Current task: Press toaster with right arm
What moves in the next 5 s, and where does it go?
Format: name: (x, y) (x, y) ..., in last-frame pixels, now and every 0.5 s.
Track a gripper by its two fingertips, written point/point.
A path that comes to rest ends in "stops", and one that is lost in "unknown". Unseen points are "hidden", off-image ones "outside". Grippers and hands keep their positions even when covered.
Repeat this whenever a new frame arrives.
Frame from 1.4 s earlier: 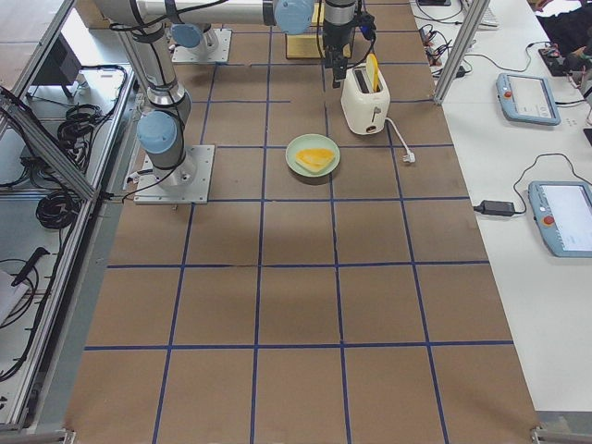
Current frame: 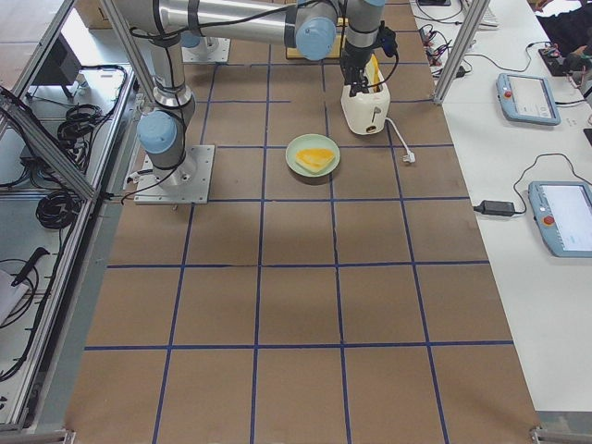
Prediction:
upright yellow toast slice: (372, 72) hidden hidden hidden (372, 72) (372, 74) (372, 77) stops
black robot gripper: (352, 95)/(355, 95) (369, 108)/(373, 108) (374, 109)/(378, 109) (375, 109)/(378, 109) (375, 109)/(378, 109) (375, 111)/(378, 111) (375, 114)/(378, 114) (375, 118)/(378, 118) (375, 120)/(378, 120) (375, 121)/(378, 121) (375, 114)/(379, 114)

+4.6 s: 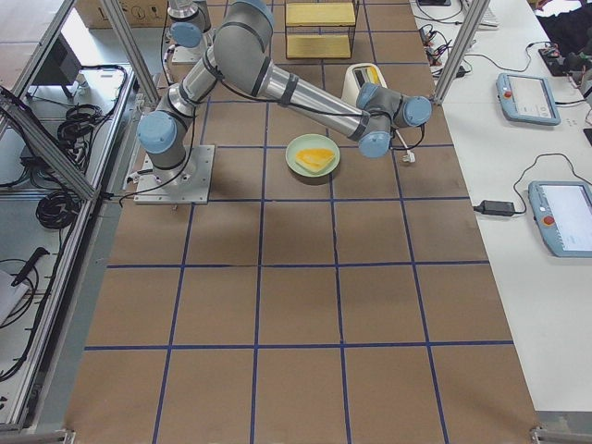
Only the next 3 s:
upright yellow toast slice: (372, 84) (372, 79) (372, 75) stops
black robot gripper: (375, 121)/(378, 121) (376, 111)/(379, 111) (377, 101)/(381, 101) (358, 91)/(362, 91) (331, 85)/(334, 85) (327, 85)/(331, 85) (325, 86)/(328, 86)

